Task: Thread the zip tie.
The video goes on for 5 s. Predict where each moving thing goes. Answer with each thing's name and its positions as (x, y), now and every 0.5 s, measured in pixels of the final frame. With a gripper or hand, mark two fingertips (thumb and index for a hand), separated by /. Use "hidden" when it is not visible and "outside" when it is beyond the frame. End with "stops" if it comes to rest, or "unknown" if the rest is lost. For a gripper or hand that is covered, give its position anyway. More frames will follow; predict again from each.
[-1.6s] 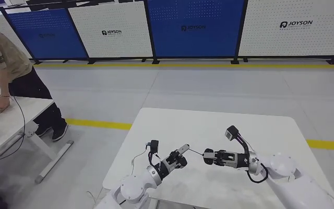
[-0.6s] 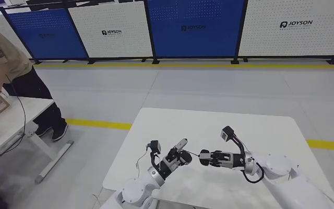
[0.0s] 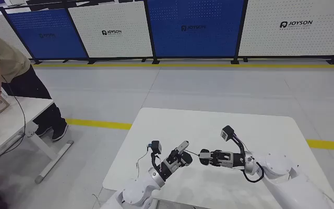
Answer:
black zip tie: (190, 152) (190, 152) (190, 151) (190, 151) (189, 151) (187, 151) (184, 148) (180, 147) (179, 143) (178, 136) (176, 135)
robot's left gripper: (189, 154)/(187, 140) (192, 150)/(192, 143) (192, 149)/(191, 147) (192, 148)/(192, 148) (192, 148)/(192, 148) (187, 143)/(187, 143) (187, 147)/(187, 147) (181, 144)/(181, 144) (183, 146)/(183, 145) (175, 127)/(175, 127) (178, 132)/(178, 131)
robot's right gripper: (198, 155)/(198, 155) (198, 155)/(198, 155) (198, 155)/(198, 155) (198, 155)/(198, 155) (198, 155)/(198, 155) (208, 150)/(205, 158) (217, 149)/(211, 160) (221, 155)/(218, 165) (224, 156)/(222, 166) stops

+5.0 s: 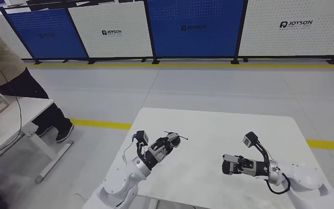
black zip tie: (176, 135) (173, 134) (170, 132) (166, 131) (171, 137) (176, 144) (179, 149) (176, 153) (176, 153) (180, 152) (184, 154)
robot's left gripper: (178, 132)/(178, 131) (177, 141)/(177, 141) (178, 140)/(178, 139) (168, 127)/(167, 127) (171, 130)/(171, 130) (180, 144)/(180, 143) (182, 145)/(182, 145) (176, 151)/(176, 151) (179, 145)/(179, 145) (181, 149)/(181, 149) (189, 153)/(189, 153)

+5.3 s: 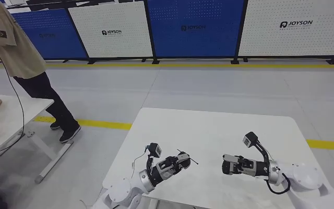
black zip tie: (188, 157) (190, 163) (187, 154) (182, 142) (182, 142) (184, 143) (186, 145) (189, 150) (192, 154) (194, 157) (194, 157)
robot's left gripper: (190, 153)/(189, 153) (192, 161)/(192, 161) (194, 156)/(193, 156) (182, 136)/(182, 136) (186, 140)/(186, 139) (186, 138)/(186, 138) (188, 143)/(188, 143) (196, 155)/(196, 155) stops
robot's right gripper: (224, 156)/(222, 166) (224, 156)/(222, 166) (224, 156)/(222, 166) (224, 156)/(222, 166) (224, 156)/(222, 166) (224, 156)/(222, 166) (224, 156)/(222, 166) (224, 156)/(222, 166) (237, 149)/(241, 158) (247, 150)/(255, 160) (253, 156)/(271, 163)

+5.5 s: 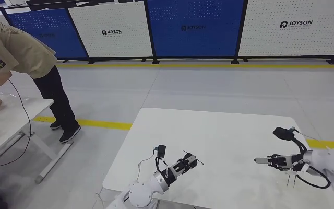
hand on the right: outside outside outside outside outside outside outside (8, 98)/(11, 99) (9, 96)/(13, 98) (8, 102)/(12, 104) (7, 109)/(11, 110)
robot's right gripper: (255, 160)/(278, 163) (267, 155)/(295, 169) (264, 156)/(291, 168) (265, 158)/(297, 169) (266, 158)/(298, 169) (269, 160)/(302, 171) (280, 165)/(304, 173) (282, 169)/(297, 174) (283, 170)/(297, 175) (284, 170)/(294, 174) (283, 170)/(292, 173)

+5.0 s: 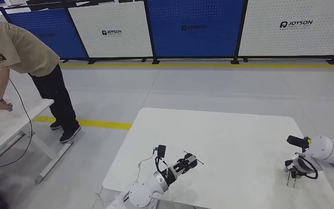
black zip tie: (290, 176) (291, 174) (293, 172) (294, 169) (295, 163) (294, 162) (290, 166) (279, 164) (266, 159) (259, 155) (256, 154)
hand on the right: (7, 109)/(11, 110) (9, 112)/(15, 114) (10, 116)/(18, 117) (15, 112)/(22, 114) (52, 95)/(57, 97) (74, 84)/(77, 87) outside outside outside outside outside
robot's right gripper: (283, 170)/(292, 173) (285, 171)/(289, 173) (288, 171)/(289, 171) (292, 167)/(292, 168) (292, 168)/(292, 168) (292, 157)/(292, 157) (289, 163)/(289, 163) (270, 153)/(270, 153) (263, 154)/(263, 154) (262, 147)/(262, 148) (255, 149)/(255, 150)

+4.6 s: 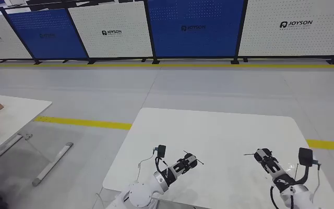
black zip tie: (194, 157) (192, 152) (193, 148) (193, 148) (193, 148) (193, 148) (196, 150) (199, 153) (200, 154) (198, 152) (198, 152)
black zip tie: (258, 154) (255, 154) (255, 154) (254, 154) (246, 157) (246, 157) (246, 157) (246, 157) (246, 159) (244, 163) (244, 164)
robot's left gripper: (196, 155)/(196, 155) (194, 148)/(194, 148) (195, 145)/(196, 145) (195, 145)/(196, 145) (195, 145)/(196, 145) (195, 144)/(195, 144) (202, 155)/(202, 155) (204, 153)/(204, 153) (203, 152)/(203, 152) (200, 149)/(201, 149) (200, 149)/(201, 149)
robot's right gripper: (257, 149)/(257, 149) (255, 149)/(255, 150) (255, 149)/(255, 150) (255, 149)/(255, 149) (246, 152)/(246, 152) (246, 152)/(246, 152) (246, 152)/(246, 152) (246, 152)/(246, 152) (246, 152)/(246, 152) (244, 156)/(244, 156) (245, 157)/(245, 157)

